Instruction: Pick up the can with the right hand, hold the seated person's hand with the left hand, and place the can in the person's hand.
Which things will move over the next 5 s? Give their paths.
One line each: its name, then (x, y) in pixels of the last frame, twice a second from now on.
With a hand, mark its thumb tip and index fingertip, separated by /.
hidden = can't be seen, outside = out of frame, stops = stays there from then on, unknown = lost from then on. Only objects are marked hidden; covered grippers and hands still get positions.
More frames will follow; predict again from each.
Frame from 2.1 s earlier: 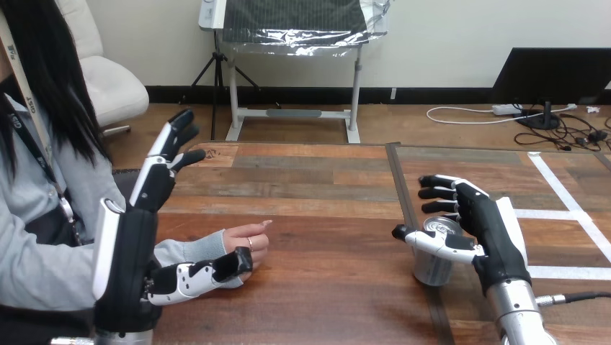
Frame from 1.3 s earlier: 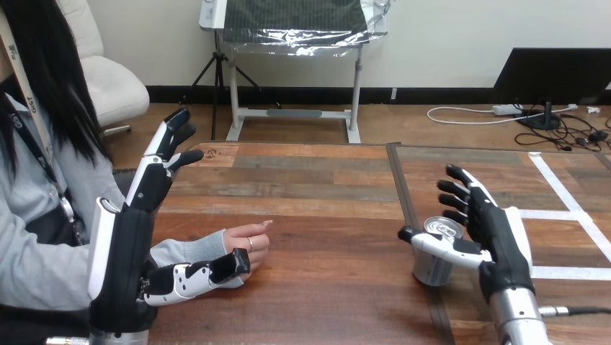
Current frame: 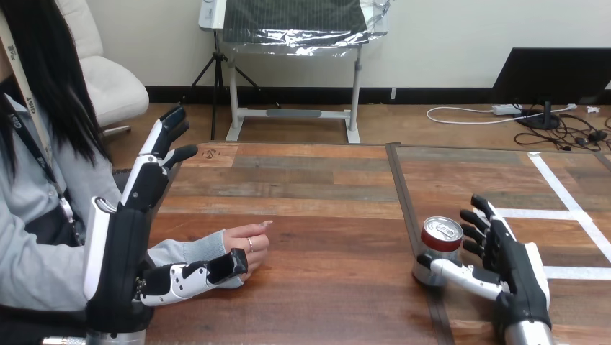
left robot hand: (241, 252)/(181, 108) (241, 252)/(182, 107) (243, 253)/(186, 109) (242, 252)/(184, 109) (242, 252)/(186, 110) (243, 252)/(187, 110) (246, 253)/(190, 111) (250, 255)/(194, 112) stops
right robot hand: (419, 257)/(474, 199) (421, 262)/(472, 205) (422, 262)/(470, 207) (422, 262)/(468, 209) (421, 263)/(467, 208) (419, 263)/(466, 208) (418, 262)/(464, 207) (417, 260)/(462, 207) (416, 257)/(460, 207) (419, 253)/(459, 210) (425, 248)/(460, 213)

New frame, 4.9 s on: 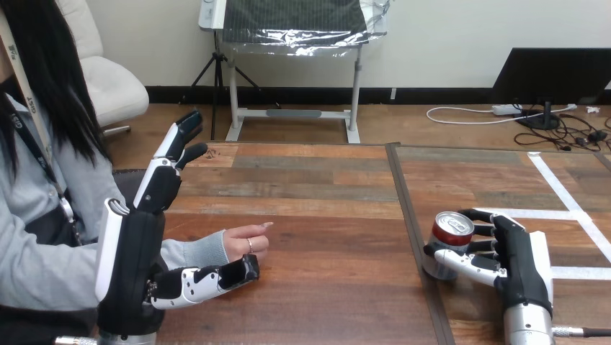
red and silver can: (448, 246) (451, 245) (455, 245) (455, 246) (455, 244) (455, 242) (455, 240) (452, 238) (449, 235) (446, 233) (441, 231)
left robot hand: (254, 257)/(199, 112) (252, 257)/(195, 111) (250, 256)/(192, 110) (255, 255)/(199, 112) (262, 252)/(209, 118) (269, 254)/(216, 131) (275, 256)/(223, 144) (271, 263)/(225, 153) (260, 273)/(225, 162) (246, 280)/(223, 172) (238, 280)/(226, 174)
right robot hand: (425, 249)/(459, 213) (428, 247)/(466, 215) (431, 247)/(472, 219) (432, 249)/(473, 219) (431, 249)/(472, 217) (430, 250)/(468, 213) (428, 250)/(464, 209) (426, 250)/(458, 205) (424, 249)/(453, 202) (420, 247)/(448, 199) (416, 245)/(442, 197)
person's hand: (272, 224)/(266, 240) (272, 224)/(266, 240) (272, 224)/(266, 240) (272, 224)/(266, 240) (272, 224)/(266, 240) (272, 224)/(266, 241) (272, 224)/(266, 241) (273, 225)/(267, 242) (277, 228)/(269, 243) (283, 233)/(274, 247) (287, 238)/(276, 250)

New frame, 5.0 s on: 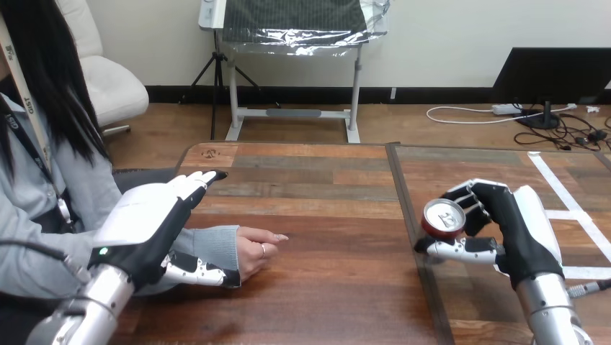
red and silver can: (441, 231) (437, 221) (433, 215) (428, 207) (425, 203) (424, 205) (423, 207) (417, 209) (409, 211) (401, 214) (390, 217)
left robot hand: (238, 280)/(226, 174) (228, 286)/(223, 190) (218, 290)/(221, 207) (207, 289)/(217, 216) (201, 287)/(215, 220) (201, 286)/(213, 222) (201, 283)/(209, 224) (202, 282)/(208, 225) (203, 281)/(208, 227) (206, 283)/(210, 228) (211, 290)/(218, 230)
right robot hand: (416, 245)/(442, 197) (411, 236)/(436, 188) (408, 232)/(431, 183) (404, 225)/(425, 175) (402, 223)/(422, 172) (401, 225)/(420, 174) (400, 227)/(419, 177) (395, 228)/(413, 178) (388, 230)/(406, 178) (381, 233)/(397, 182) (371, 236)/(385, 186)
person's hand: (287, 238)/(276, 250) (289, 239)/(277, 250) (291, 239)/(278, 250) (289, 241)/(277, 251) (290, 243)/(277, 253) (292, 245)/(278, 255) (293, 246)/(280, 255) (292, 245)/(280, 255) (291, 243)/(280, 254) (292, 233)/(293, 257) (295, 226)/(310, 279)

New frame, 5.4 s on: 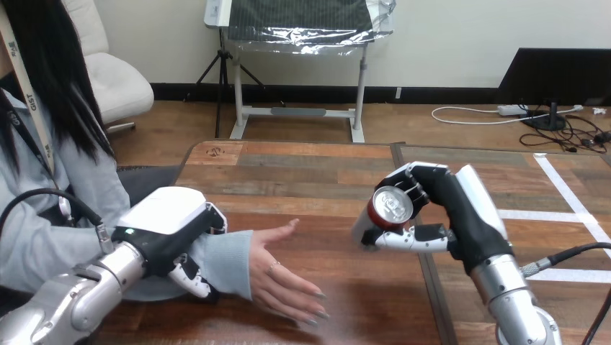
red and silver can: (381, 218) (372, 227) (357, 235) (338, 240) (321, 240) (311, 238) (307, 236) (306, 232) (307, 230) stops
left robot hand: (215, 296)/(224, 232) (224, 302)/(234, 235) (232, 296)/(243, 228) (241, 280)/(250, 211) (245, 269)/(252, 200) (242, 270)/(251, 198) (241, 269)/(249, 196) (241, 268)/(249, 195) (244, 269)/(252, 195) stops
right robot hand: (363, 238)/(375, 189) (354, 246)/(365, 197) (339, 253)/(350, 204) (323, 259)/(328, 209) (314, 260)/(312, 207) (307, 257)/(307, 200) (302, 253)/(302, 195) (299, 250)/(300, 191) (299, 248)/(302, 190) stops
person's hand: (297, 221)/(324, 295) (309, 222)/(338, 304) (317, 211)/(351, 298) (325, 191)/(359, 284) (330, 182)/(359, 278) (330, 189)/(354, 277) (328, 191)/(349, 264) (326, 188)/(353, 247) (324, 181)/(362, 235) (325, 178)/(360, 235) (328, 178)/(354, 240)

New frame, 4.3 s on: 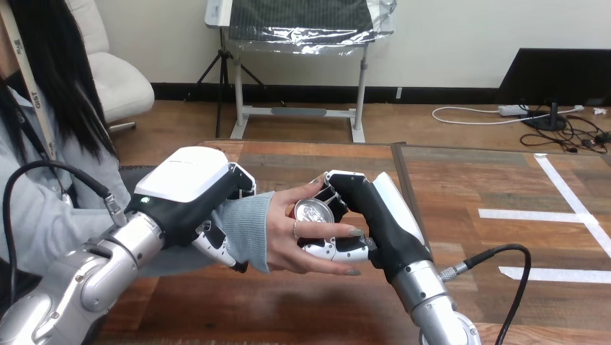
right robot hand: (300, 247)/(303, 190) (299, 246)/(303, 188) (299, 246)/(304, 188) (299, 245)/(303, 187) (299, 244)/(301, 185) (299, 244)/(297, 182) (299, 243)/(294, 179) (297, 242)/(293, 175) (296, 242)/(293, 171) stops
person's hand: (324, 177)/(363, 233) (327, 178)/(357, 238) (328, 178)/(354, 245) (328, 176)/(352, 250) (328, 175)/(349, 253) (329, 174)/(346, 255) (329, 173)/(343, 256) (329, 171)/(336, 264) (327, 171)/(336, 268) (325, 171)/(336, 272) (322, 173)/(335, 278)

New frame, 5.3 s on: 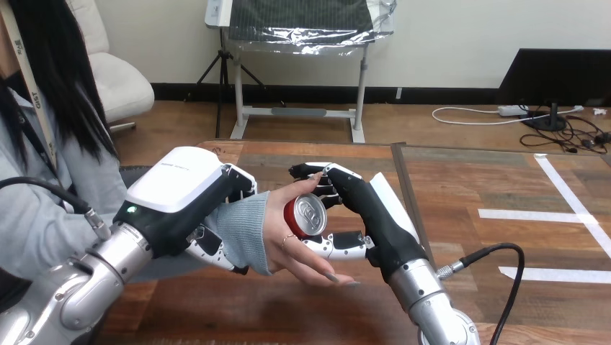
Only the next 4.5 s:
red and silver can: (297, 225) (294, 226) (289, 227) (284, 229) (283, 233) (284, 237) (292, 244) (307, 254) (312, 254) (314, 246)
left robot hand: (245, 272)/(255, 195) (243, 274)/(252, 197) (241, 276)/(249, 199) (239, 278)/(246, 201) (240, 283)/(246, 205) (243, 289)/(249, 210) (248, 293)/(255, 215) (255, 294)/(264, 220) (270, 282)/(267, 193) (285, 268)/(267, 155)
right robot hand: (291, 245)/(290, 171) (290, 246)/(289, 171) (291, 247)/(293, 172) (291, 249)/(296, 174) (299, 244)/(306, 169) (311, 234)/(319, 159) (323, 225)/(332, 150) (334, 212)/(345, 139) (346, 197)/(358, 119) (356, 190)/(368, 105)
person's hand: (321, 174)/(336, 279) (318, 176)/(337, 280) (313, 177)/(335, 292) (308, 178)/(333, 303) (309, 182)/(336, 309) (312, 188)/(343, 312) (319, 196)/(352, 316) (330, 207)/(361, 323) (331, 203)/(362, 311) (328, 193)/(362, 292)

